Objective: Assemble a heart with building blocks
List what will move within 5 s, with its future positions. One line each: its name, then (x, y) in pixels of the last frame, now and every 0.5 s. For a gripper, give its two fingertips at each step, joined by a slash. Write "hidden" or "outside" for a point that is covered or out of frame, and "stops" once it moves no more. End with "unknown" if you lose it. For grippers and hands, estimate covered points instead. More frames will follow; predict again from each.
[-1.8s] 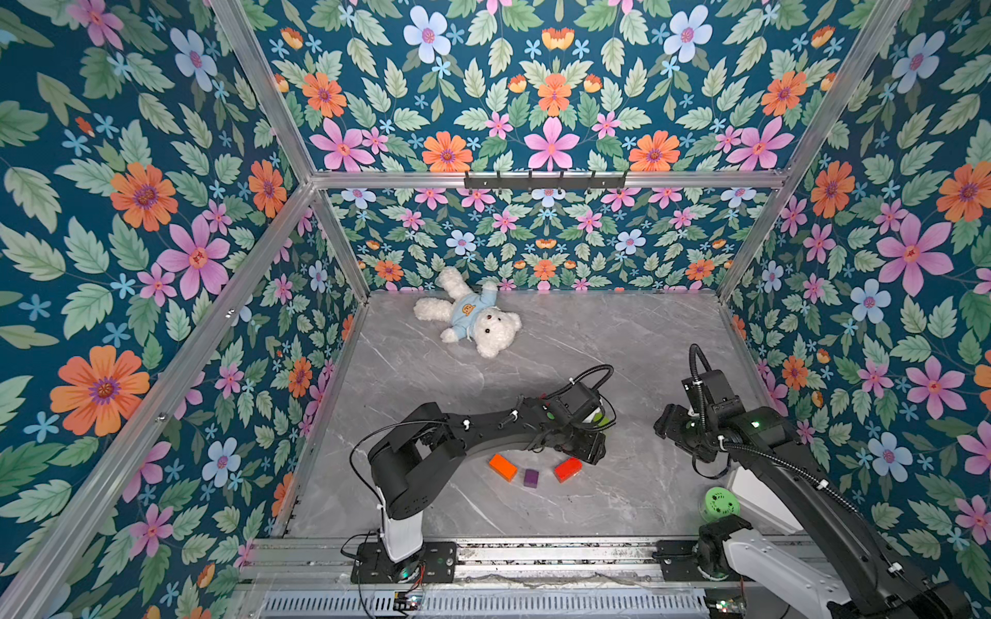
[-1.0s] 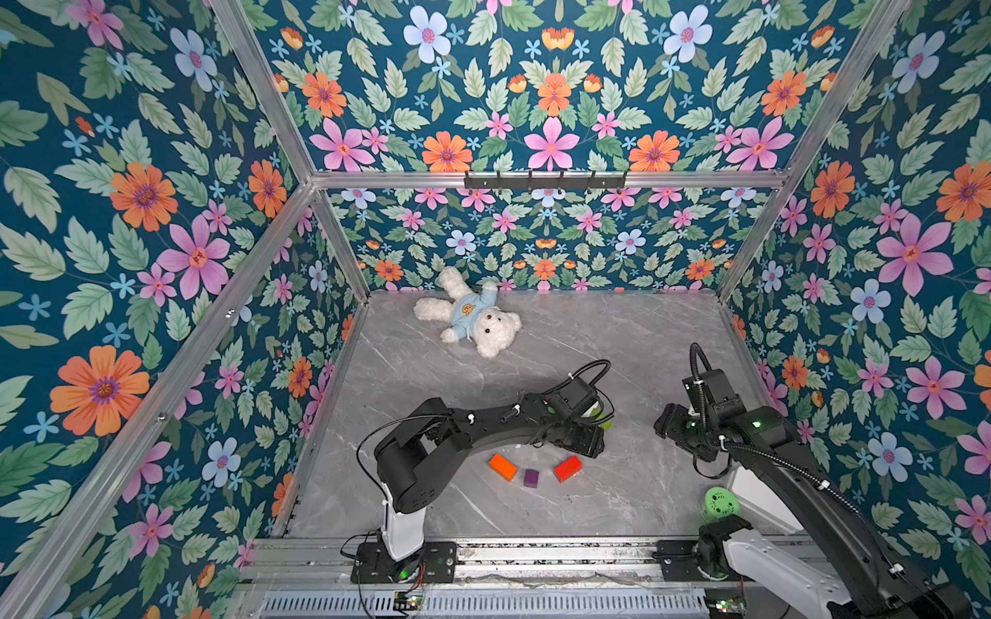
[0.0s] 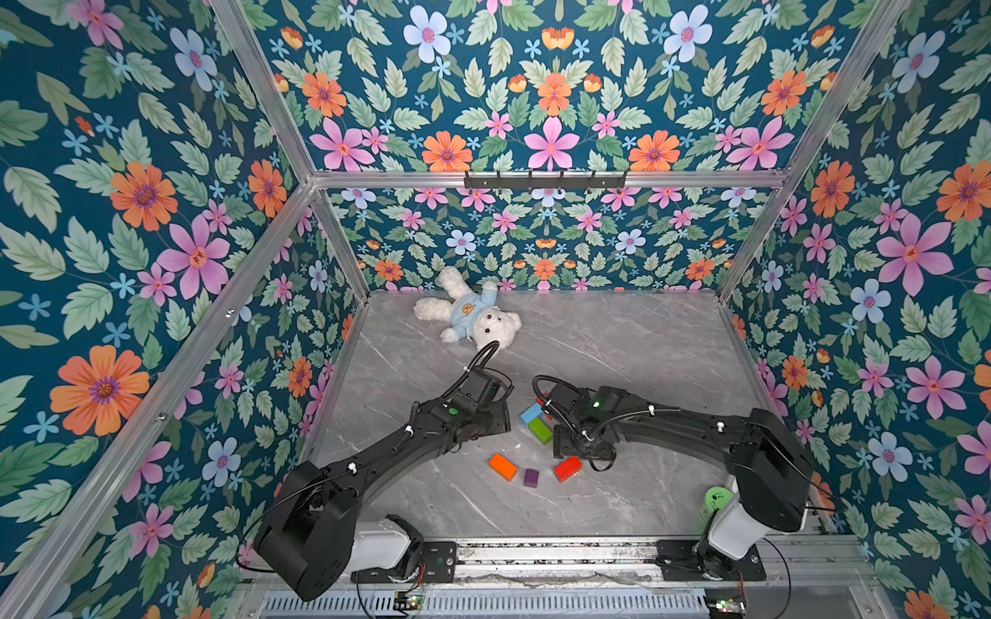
red rectangular block: (567, 467) (567, 470) (568, 468) (566, 466) (562, 460) (559, 454) stops
robot's left gripper: (483, 422)/(508, 418) (479, 426)/(503, 421) (476, 426)/(500, 420) (471, 427)/(495, 421) (469, 426)/(492, 420) (467, 426)/(490, 420) (466, 426)/(490, 421) (466, 430)/(489, 424) stops
robot's right gripper: (560, 451)/(592, 453) (561, 471)/(585, 471) (564, 469)/(574, 466) (563, 467)/(572, 462) (560, 460)/(569, 455) (556, 454)/(565, 449) (553, 448)/(565, 441) (545, 450)/(569, 438) (547, 448)/(562, 440) stops

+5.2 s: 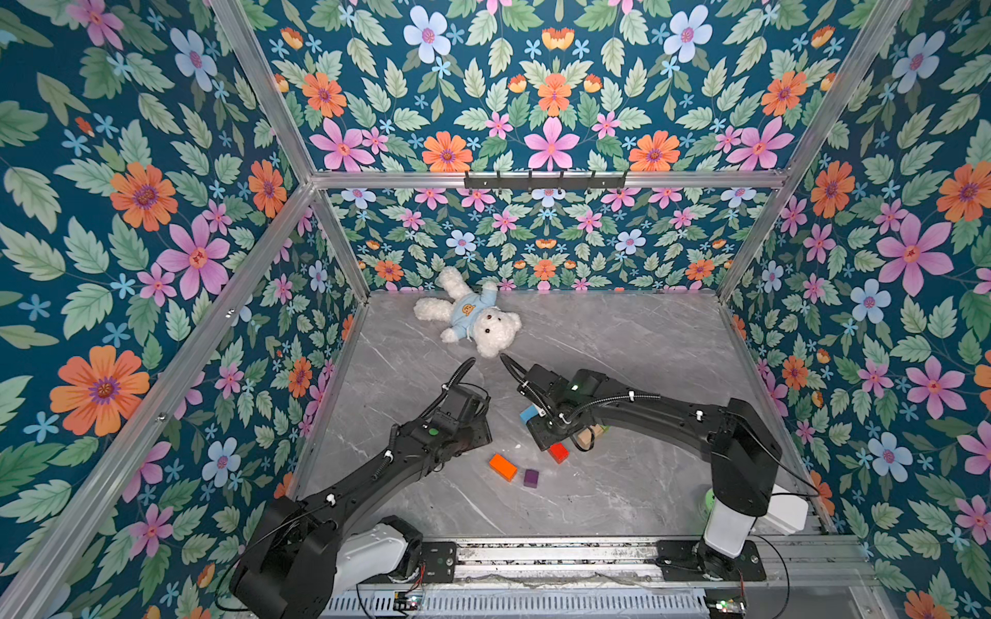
orange rectangular block: (502, 466) (502, 466) (503, 469) (513, 457) (566, 453) (583, 465) (582, 466) (580, 463) (577, 459) stops
robot's left gripper: (464, 437)/(488, 429) (487, 465)/(510, 452) (491, 471)/(507, 462) (501, 439)/(512, 436) (581, 446)/(592, 452) (575, 454)/(594, 466) (577, 454)/(595, 466) (576, 457)/(586, 465) (573, 451)/(582, 459) (571, 446)/(582, 455) (573, 441)/(590, 454)
robot's right gripper: (538, 438)/(559, 426) (574, 422)/(600, 417) (597, 424)/(621, 421) (605, 416)/(628, 416) (637, 413)/(660, 419) (649, 422)/(672, 429) stops

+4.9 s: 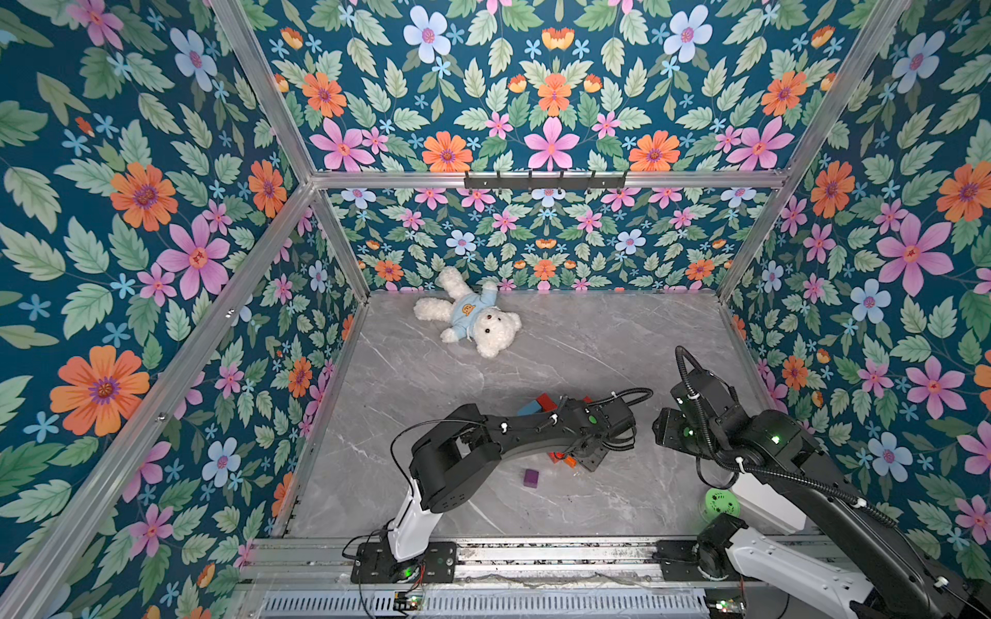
robot's left gripper: (573, 444)/(589, 457) (576, 429)/(595, 442) (496, 417)/(516, 416) (459, 437)/(480, 430) (457, 442)/(478, 436) (458, 442)/(479, 436) (460, 444)/(480, 438) (464, 438)/(484, 432) stops
robot's right gripper: (653, 426)/(677, 432) (651, 427)/(675, 434) (566, 464)/(593, 457) (523, 481)/(548, 471) (535, 483)/(550, 477) (536, 479)/(549, 475) (553, 484)/(567, 479) (552, 488)/(573, 484) (560, 487)/(572, 485) (561, 487)/(579, 485) (561, 484)/(571, 483)

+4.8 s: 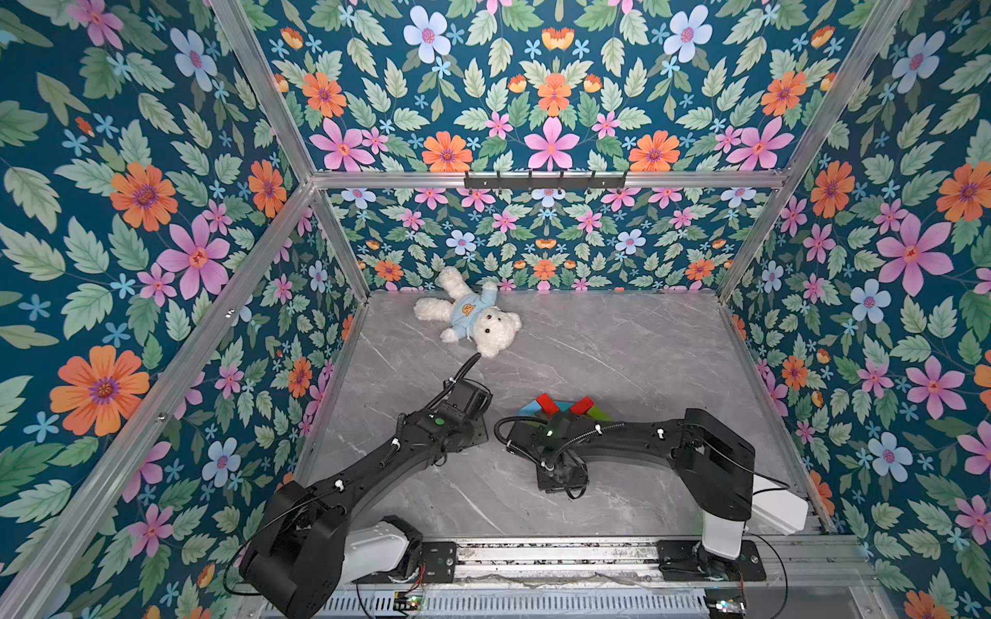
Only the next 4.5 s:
robot's left gripper: (461, 435)/(481, 429) (461, 434)/(480, 429) (461, 436)/(480, 431) (461, 436)/(480, 431) (463, 423)/(483, 417) (444, 364)/(473, 358) (383, 374)/(421, 366) (382, 391)/(419, 383) (382, 384)/(420, 374) (383, 384)/(420, 374)
robot's right gripper: (557, 485)/(570, 484) (562, 481)/(572, 480) (562, 477)/(572, 476) (561, 475)/(571, 474) (561, 459)/(583, 457) (639, 403)/(679, 407) (692, 388)/(733, 402) (668, 386)/(704, 394) (668, 377)/(704, 385) (668, 377)/(704, 384)

